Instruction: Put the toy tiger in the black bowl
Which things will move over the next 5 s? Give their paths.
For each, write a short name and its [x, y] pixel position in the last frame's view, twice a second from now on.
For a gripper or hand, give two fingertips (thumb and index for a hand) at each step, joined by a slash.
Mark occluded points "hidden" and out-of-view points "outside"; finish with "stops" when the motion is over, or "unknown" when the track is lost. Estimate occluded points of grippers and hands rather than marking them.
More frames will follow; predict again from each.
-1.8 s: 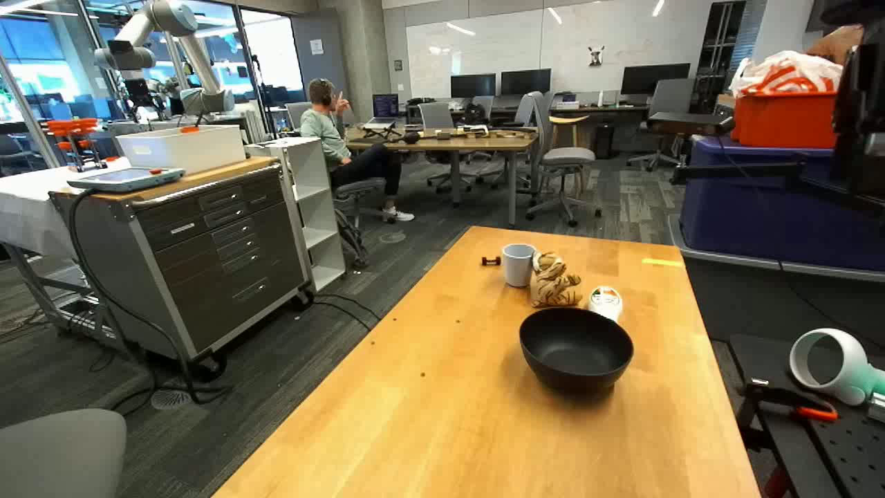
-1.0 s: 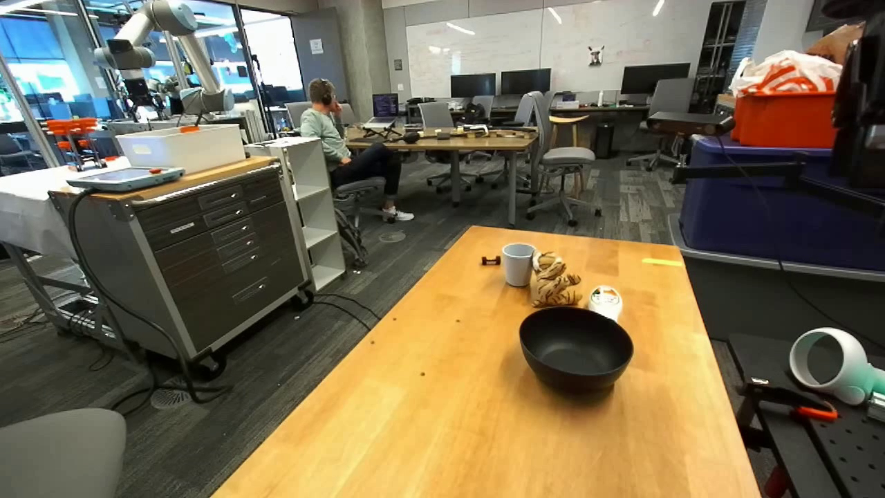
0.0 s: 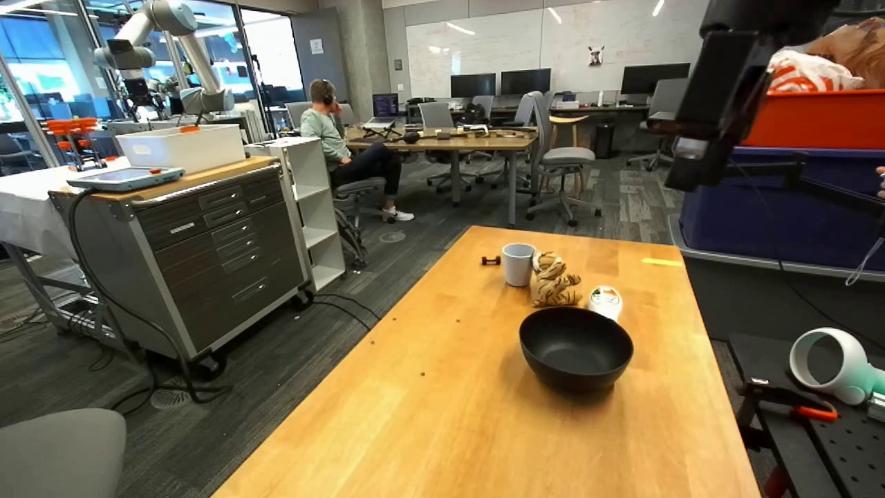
human hand: [878, 169]/[881, 185] [862, 175]/[856, 187] [844, 185]/[830, 191] [831, 215]/[811, 213] [836, 241]/[804, 235] [833, 264]/[801, 258] [830, 283]/[798, 276] [828, 297]/[793, 290] [823, 308]/[786, 302] stops
gripper: [704, 184]/[681, 190] [627, 168]/[584, 172] [600, 157]/[551, 161] [584, 165]/[535, 167] [582, 176]/[535, 181] [584, 195]/[540, 200] [589, 216]/[547, 222] [596, 237]/[554, 245] [601, 246]/[560, 255] [597, 263]/[557, 274] [577, 266]/[539, 278]

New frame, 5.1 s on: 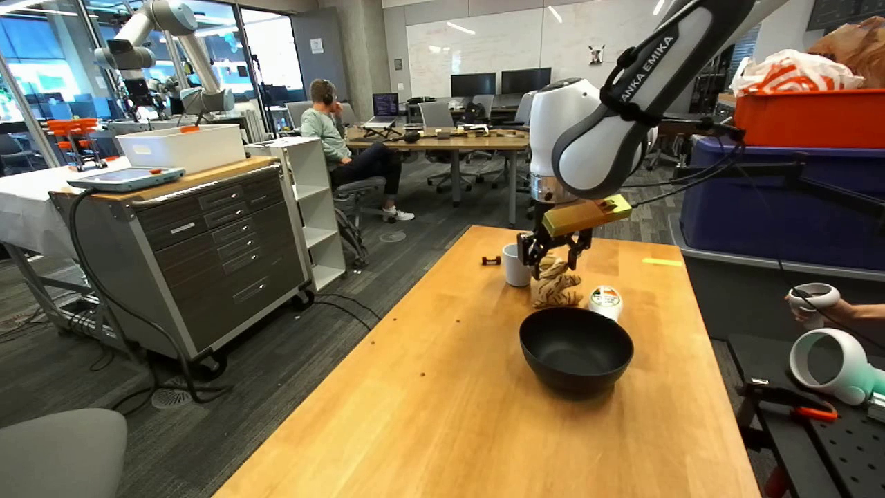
striped toy tiger: [555, 284] [551, 283] [548, 282] [542, 273] [556, 269] [585, 282] [601, 298] [601, 313] [599, 331] [595, 336] [582, 358]
human hand: [821, 304]/[787, 296] [838, 290]/[805, 283] [856, 275]/[823, 270] [873, 245]/[861, 233] outside outside outside [880, 279]/[863, 279] [876, 284]/[855, 284] [874, 282]/[849, 281] [875, 273]/[849, 270]
gripper: [571, 268]/[537, 278] [558, 271]/[547, 273] [554, 269]/[551, 270] [546, 258]/[543, 259] [559, 242]/[556, 243] [601, 256]/[598, 257] [623, 271]/[621, 272] [616, 287]/[614, 288] [607, 313]/[604, 314] [603, 322]/[600, 324] [607, 308]/[582, 323]

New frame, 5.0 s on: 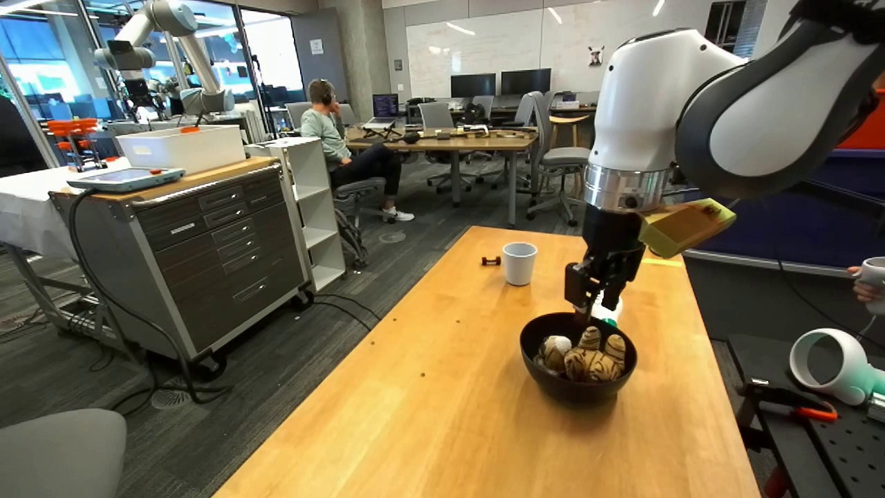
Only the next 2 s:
gripper: [607, 308]/[582, 323] [605, 288]/[568, 307] [625, 259]/[587, 279] [663, 231]/[627, 253] [683, 224]/[646, 245]

